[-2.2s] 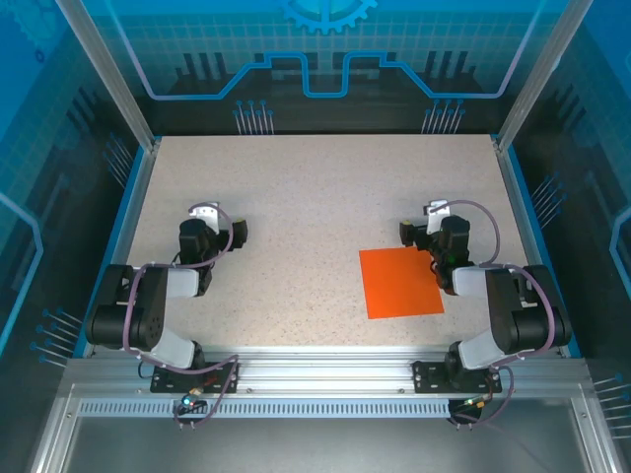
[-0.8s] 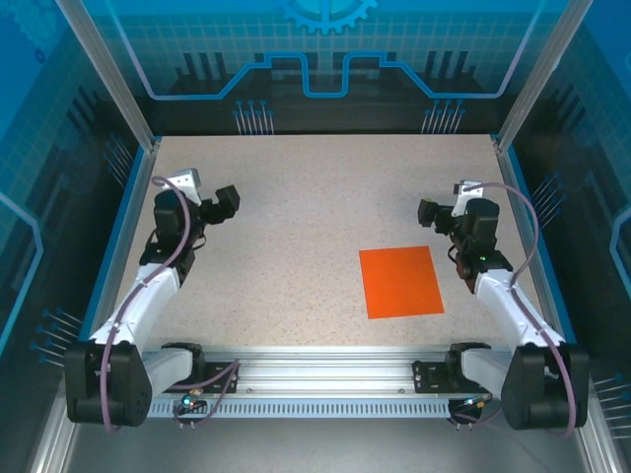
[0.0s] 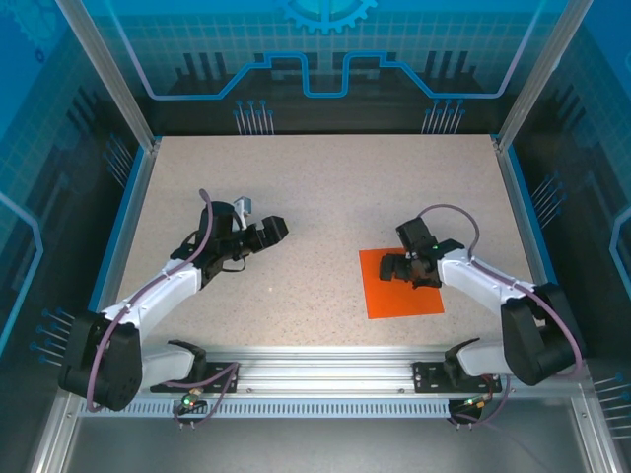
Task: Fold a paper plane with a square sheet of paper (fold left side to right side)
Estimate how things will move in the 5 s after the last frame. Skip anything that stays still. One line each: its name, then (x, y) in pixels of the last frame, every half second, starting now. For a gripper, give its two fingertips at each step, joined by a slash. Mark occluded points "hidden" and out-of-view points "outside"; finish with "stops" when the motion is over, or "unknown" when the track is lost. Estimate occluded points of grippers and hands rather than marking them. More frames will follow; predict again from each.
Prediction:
orange square paper sheet: (400, 282) (392, 279) (361, 269) (338, 266) (338, 266) (339, 266) (340, 264) (339, 263) (341, 256) (347, 236) (346, 219)
robot's left gripper: (262, 239)/(286, 228) (262, 239)/(286, 228) (261, 241)/(285, 229) (265, 246)/(287, 233) (292, 261)/(307, 252) (306, 284)/(321, 276) (309, 285)/(323, 278) (310, 284)/(324, 277) (297, 263)/(313, 254) (278, 231)/(291, 223) (298, 209)/(304, 213)
robot's right gripper: (388, 272)/(422, 277) (375, 279)/(409, 282) (342, 269)/(376, 273) (320, 262)/(353, 266) (345, 243)/(378, 244) (340, 245)/(370, 242) (338, 250)/(367, 247) (338, 259)/(359, 256) (341, 258)/(353, 257) (350, 226)/(358, 225) (347, 218)/(352, 214)

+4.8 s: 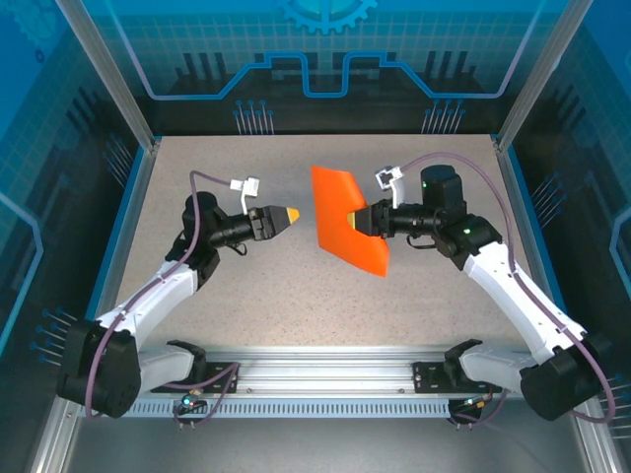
orange square paper sheet: (348, 220) (342, 219) (338, 228) (331, 248) (324, 266) (327, 262) (329, 259) (332, 258) stops
robot's left gripper: (290, 215)/(298, 214) (307, 215)/(311, 220) (307, 222)/(308, 222) (304, 252)/(305, 252) (297, 260)/(298, 260) (299, 248)/(300, 247) (303, 250)/(311, 247) (321, 252)/(331, 247) (327, 250)/(328, 250) (327, 250)/(327, 250) (322, 251)/(326, 249)
robot's right gripper: (349, 217)/(355, 214) (344, 220)/(348, 217) (355, 223)/(373, 218) (367, 250)/(389, 249) (359, 265)/(362, 266) (348, 257)/(350, 257) (349, 260)/(350, 260) (349, 261)/(352, 261) (345, 246)/(359, 250) (334, 247)/(345, 251) (339, 248)/(340, 248)

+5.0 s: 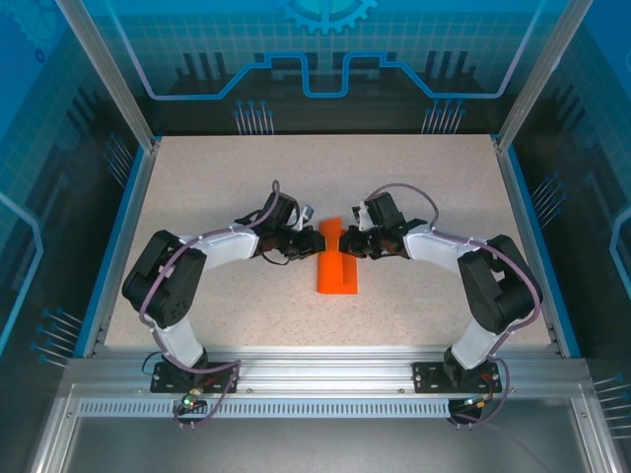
robot's left gripper: (322, 251)/(326, 249) (314, 252)/(326, 248) (318, 257)/(331, 254) (320, 261)/(333, 259) stops
robot's right gripper: (339, 248)/(340, 248) (345, 255)/(347, 255) (348, 255)/(350, 255) (348, 256)/(358, 257) (361, 246)/(387, 251) (368, 250)/(400, 256) (369, 251)/(402, 258) (369, 252)/(401, 258) (367, 252)/(400, 259) (366, 254)/(397, 260) (364, 256)/(395, 262)

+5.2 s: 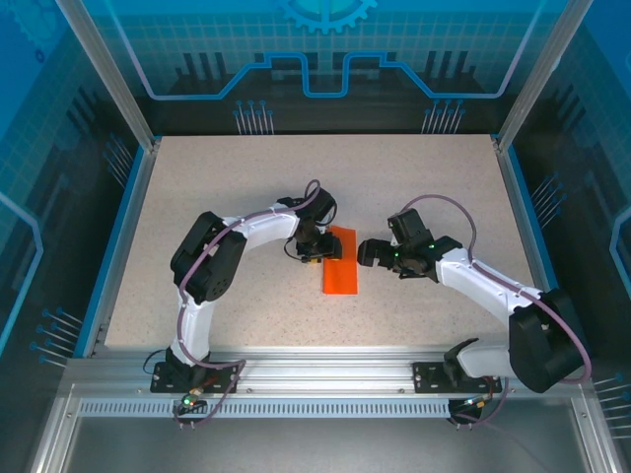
robot's left gripper: (320, 262)/(336, 261) (320, 262)/(336, 261) (320, 262)/(335, 261) (320, 263)/(336, 261) (320, 263)/(336, 261) (320, 263)/(336, 261) (320, 263)/(336, 261) (320, 262)/(336, 261) (322, 260)/(341, 259) (338, 253)/(345, 253) (338, 263)/(343, 263)
robot's right gripper: (364, 256)/(395, 262) (364, 256)/(395, 262) (363, 256)/(395, 262) (363, 256)/(395, 262) (361, 258)/(391, 264) (356, 260)/(368, 264) (353, 260)/(355, 261) stops

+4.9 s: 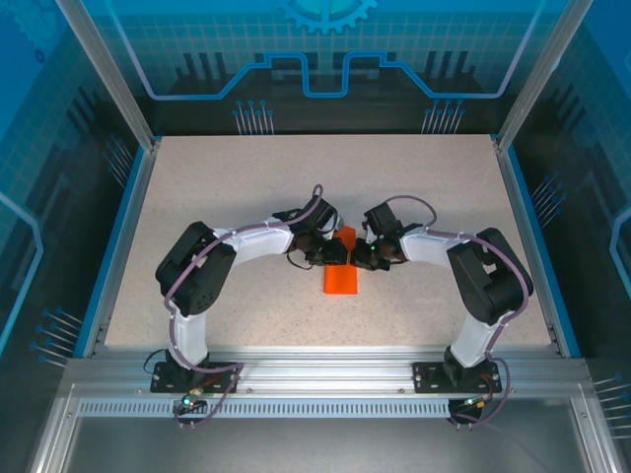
robot's left gripper: (339, 263)/(344, 262) (332, 268)/(335, 268) (327, 267)/(331, 267) (318, 267)/(320, 266) (338, 264)/(340, 264) (337, 270)/(339, 269) (337, 270)/(339, 269) (337, 270)/(339, 270) (333, 283)/(336, 283) (324, 295)/(327, 295) (328, 262)/(331, 261)
robot's right gripper: (354, 263)/(355, 264) (354, 264)/(356, 264) (354, 264)/(355, 264) (354, 263)/(355, 264) (354, 264)/(355, 264) (353, 263)/(354, 263) (347, 249)/(348, 249) stops

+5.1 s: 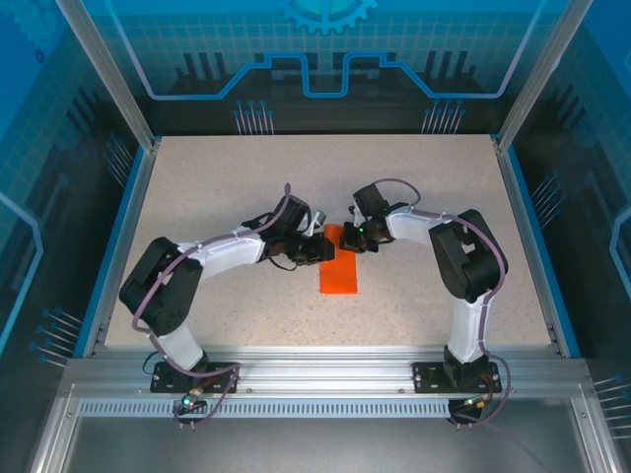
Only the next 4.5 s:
robot's left gripper: (331, 258)/(335, 257) (330, 271)/(333, 270) (325, 280)/(328, 279) (322, 293)/(325, 293) (328, 268)/(332, 267) (330, 273)/(334, 272) (331, 274)/(335, 273) (331, 274)/(335, 273) (331, 274)/(335, 273) (335, 263)/(337, 262)
robot's right gripper: (343, 248)/(344, 248) (343, 248)/(344, 249) (343, 248)/(344, 248) (344, 248)/(344, 249) (343, 248)/(344, 249) (343, 248)/(344, 248) (341, 235)/(351, 236) (343, 272)/(346, 272) (347, 281)/(348, 281) (347, 281)/(348, 281)

